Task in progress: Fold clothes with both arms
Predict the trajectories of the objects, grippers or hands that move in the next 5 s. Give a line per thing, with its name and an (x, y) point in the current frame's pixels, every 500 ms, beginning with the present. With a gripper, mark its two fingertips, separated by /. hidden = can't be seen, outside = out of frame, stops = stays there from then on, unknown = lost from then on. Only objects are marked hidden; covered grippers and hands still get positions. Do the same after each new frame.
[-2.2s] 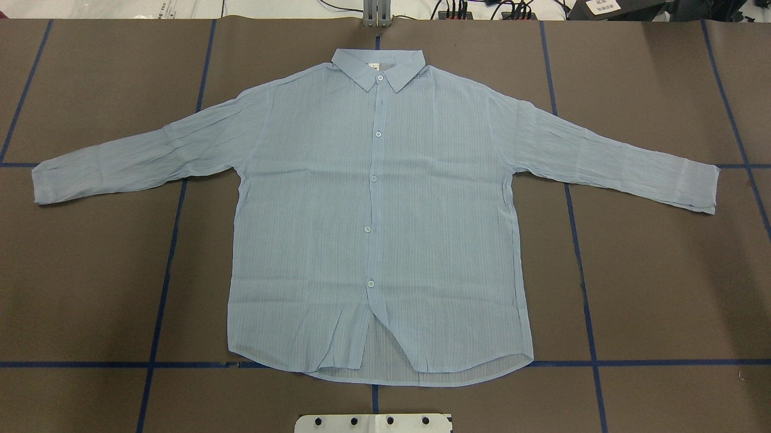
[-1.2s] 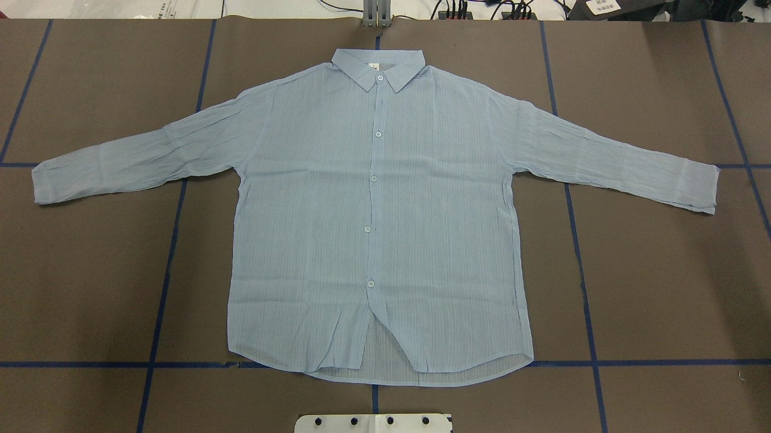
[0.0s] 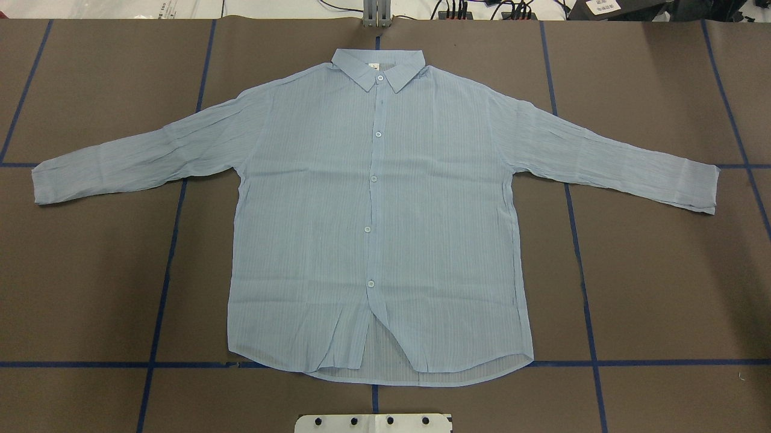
light blue button-up shirt: (378, 213) (378, 213) (378, 213) (378, 213) (378, 213) (378, 213) (378, 213) (377, 213) (364, 215) (349, 217) (347, 218)
robot's right gripper: outside outside (723, 175)/(758, 181) (690, 173)/(722, 177) (686, 180)/(717, 184) (692, 184)/(718, 187) (701, 184)/(703, 184) (673, 150)/(674, 150) (540, 88)/(541, 88) (391, 96)/(391, 96) (309, 132)/(310, 132)

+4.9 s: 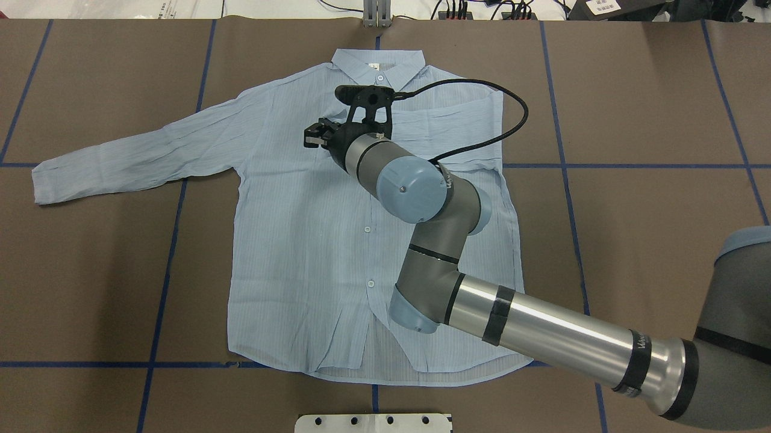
robot's left gripper: outside outside outside outside outside/(7, 139) (22, 165)/(50, 166) (34, 188)/(62, 190) (34, 194)/(61, 196) (34, 196)/(59, 198) (36, 197)/(56, 198) (44, 196)/(48, 196)
robot's right gripper: (319, 124)/(320, 124) (287, 154)/(303, 153) (311, 122)/(356, 125) (424, 86)/(471, 84) (581, 63)/(630, 54) (666, 64)/(713, 51) (673, 66)/(721, 54) stops

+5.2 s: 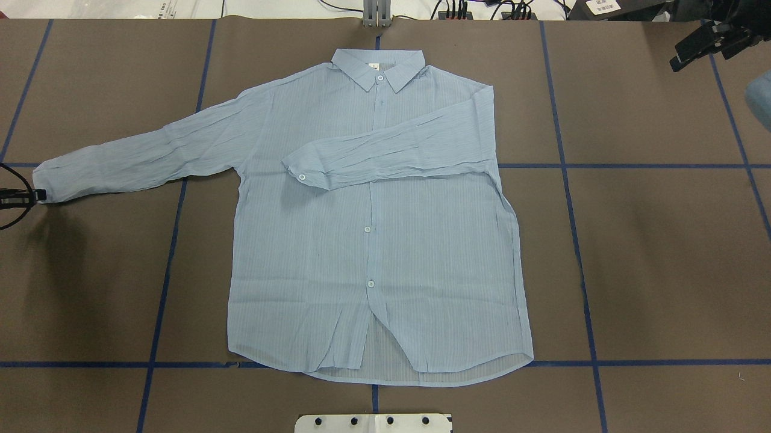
light blue button-up shirt: (347, 218) (350, 218) (359, 219) (368, 221) (375, 223) stops
robot's left gripper: (45, 195)/(45, 195) (65, 181)/(66, 181) (131, 134)/(132, 134) (254, 94)/(255, 94) (358, 101)/(359, 100) (407, 138)/(407, 138) (426, 159)/(432, 158) (393, 168)/(436, 168) (331, 185)/(376, 193) (262, 228)/(306, 234) (236, 297)/(281, 299)
robot's right gripper: (674, 66)/(721, 55) (674, 66)/(721, 55) (675, 68)/(722, 56) (675, 69)/(722, 57) (675, 69)/(722, 58) (675, 70)/(723, 58) (675, 70)/(722, 58) (671, 69)/(719, 59) (605, 110)/(655, 110) (538, 202)/(588, 210) (520, 254)/(570, 262)

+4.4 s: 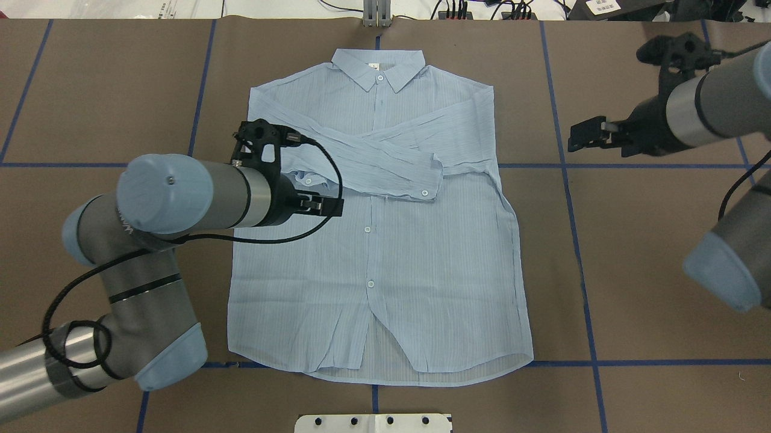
robot's left gripper: (277, 209)/(321, 217) (243, 283)/(288, 285) (220, 317)/(264, 319) (224, 331)/(259, 332) (233, 339)/(253, 340) (242, 341)/(244, 341) (248, 339)/(249, 339) (248, 327)/(249, 327) stops
robot's right gripper: (551, 175)/(601, 181) (522, 249)/(572, 257) (519, 258)/(569, 266) (519, 259)/(569, 267) (518, 261)/(568, 268) (517, 265)/(567, 272) (517, 285)/(566, 293) (516, 314)/(557, 324) (514, 332)/(548, 340) (515, 343)/(545, 348) (519, 348)/(541, 352)

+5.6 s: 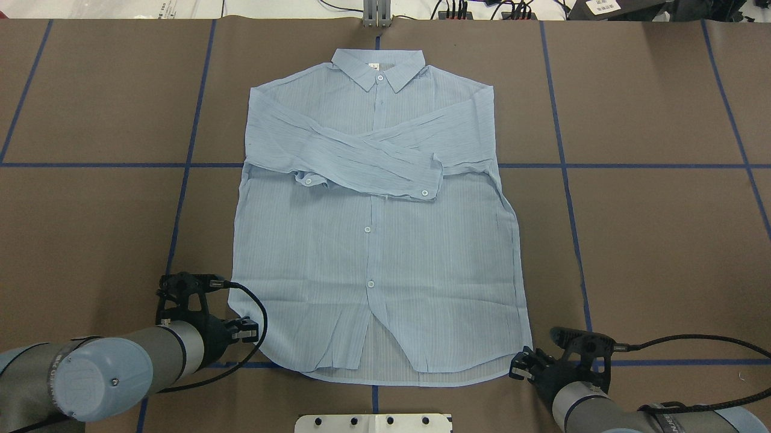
light blue button-up shirt: (378, 225) (378, 225) (379, 225) (377, 273) (374, 260) (372, 222) (371, 212) stops
robot's left gripper: (248, 321)/(248, 321) (249, 321)/(249, 321) (247, 325)/(248, 325) (205, 363)/(205, 363) (214, 321)/(214, 321) (213, 210)/(214, 210) (244, 159)/(245, 159) (244, 156)/(244, 156) (241, 159)/(241, 159) (238, 158)/(244, 160) (210, 164)/(251, 177)
robot's right gripper: (524, 350)/(535, 352) (524, 350)/(525, 351) (534, 335)/(534, 335) (580, 354)/(581, 354) (568, 311)/(568, 311) (547, 212)/(547, 212) (508, 141)/(509, 141) (493, 128)/(493, 128) (494, 135)/(494, 135) (483, 138)/(497, 140) (469, 131)/(514, 134)

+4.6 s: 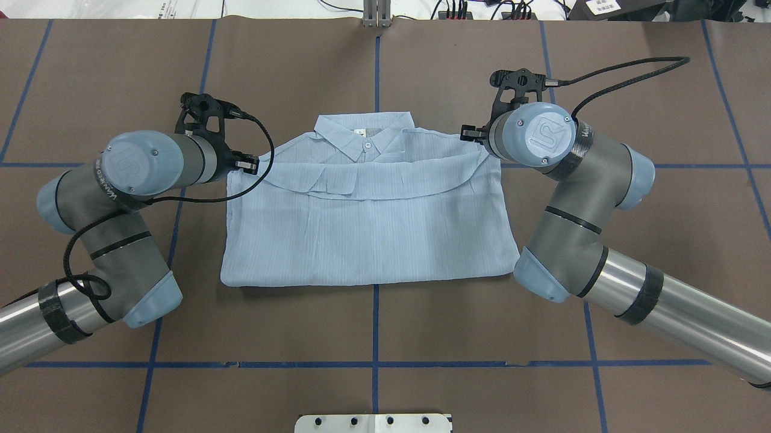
light blue button-up shirt: (371, 207) (371, 207) (371, 207) (371, 207) (367, 205) (342, 198) (318, 190) (304, 173) (299, 168) stops
robot's left gripper: (234, 155)/(250, 159) (200, 176)/(242, 188) (208, 240)/(250, 248) (225, 264)/(257, 271) (242, 269)/(242, 269) (208, 242)/(208, 242) (172, 144)/(173, 144) (208, 68)/(208, 68) (214, 52)/(226, 56) (188, 54)/(229, 70) (187, 55)/(229, 70)
robot's right gripper: (478, 136)/(501, 138) (470, 131)/(514, 133) (470, 131)/(514, 134) (470, 132)/(514, 134) (470, 131)/(514, 134) (470, 132)/(514, 135) (468, 133)/(513, 136) (463, 133)/(508, 136) (441, 131)/(485, 138) (395, 119)/(431, 140) (389, 128)/(416, 150)

